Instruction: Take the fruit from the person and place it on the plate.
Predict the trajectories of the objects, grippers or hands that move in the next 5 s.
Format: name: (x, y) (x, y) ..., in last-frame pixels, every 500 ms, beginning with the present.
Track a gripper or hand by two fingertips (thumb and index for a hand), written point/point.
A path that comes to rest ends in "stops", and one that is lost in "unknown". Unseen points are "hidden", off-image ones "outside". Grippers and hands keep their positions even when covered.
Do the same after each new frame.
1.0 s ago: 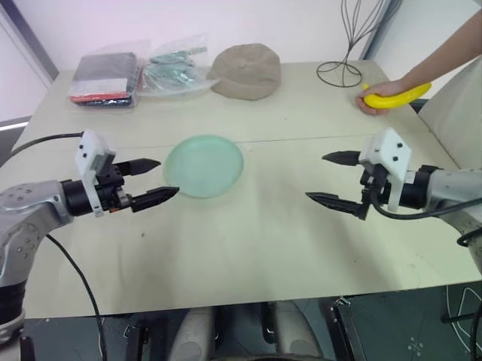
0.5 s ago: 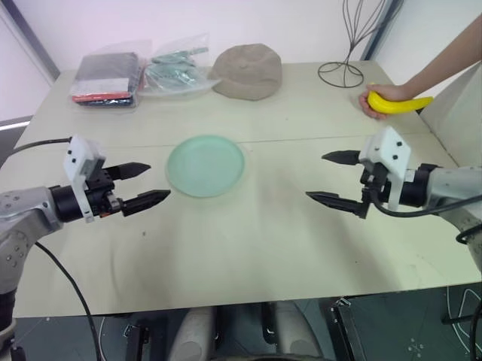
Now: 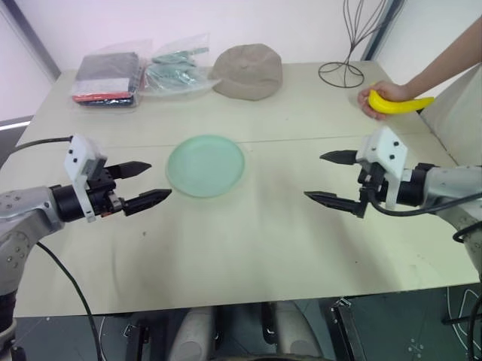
yellow banana: (398, 106) (364, 83) (225, 59) (237, 75) (241, 70) (240, 72) (240, 71) (223, 81) (204, 119) (197, 147) (193, 165)
left gripper: (152, 165)/(172, 190) (151, 163)/(172, 189) (152, 155)/(174, 178) (151, 142)/(174, 160) (155, 153)/(178, 172) (155, 154)/(178, 174) (151, 155)/(175, 176) (147, 154)/(172, 174) (138, 152)/(164, 173) (130, 154)/(157, 175) (126, 156)/(153, 176)
right gripper: (319, 156)/(304, 193) (319, 156)/(304, 193) (319, 157)/(303, 193) (311, 114)/(287, 149) (267, 77)/(241, 109) (254, 79)/(228, 108) (252, 80)/(231, 97) (238, 96)/(221, 111) (215, 128)/(199, 139) (204, 154)/(190, 160) (199, 169)/(184, 172)
human hand: (363, 93)/(361, 104) (340, 71)/(339, 85) (225, 17)/(205, 17) (240, 39)/(218, 38) (246, 34)/(224, 31) (247, 35)/(224, 32) (248, 34)/(224, 30) (341, 90)/(339, 94) (387, 114)/(380, 112) (383, 114)/(376, 111) (383, 114)/(376, 111)

